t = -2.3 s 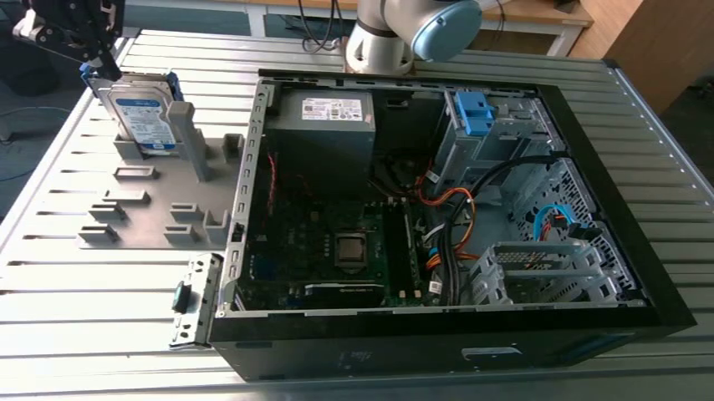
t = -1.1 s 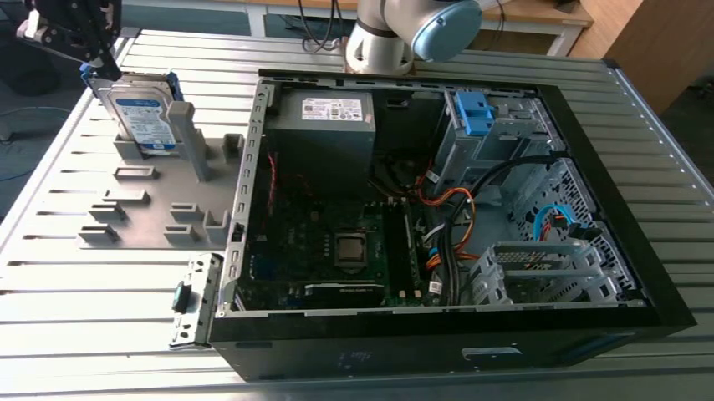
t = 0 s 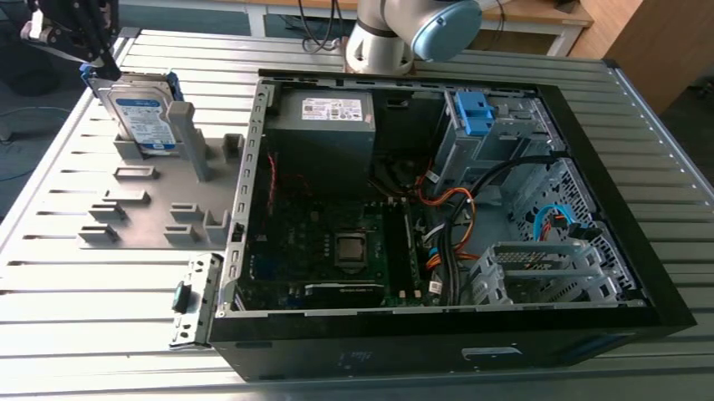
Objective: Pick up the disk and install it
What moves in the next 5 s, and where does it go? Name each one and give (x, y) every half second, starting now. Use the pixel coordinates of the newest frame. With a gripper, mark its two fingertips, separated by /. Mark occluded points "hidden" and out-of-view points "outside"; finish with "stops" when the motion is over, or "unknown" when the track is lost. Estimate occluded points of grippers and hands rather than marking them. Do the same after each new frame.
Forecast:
gripper: (112, 78)/(112, 78) (112, 78)/(112, 78) (112, 78)/(112, 78) (115, 74)/(108, 82) (119, 68)/(103, 86) stops

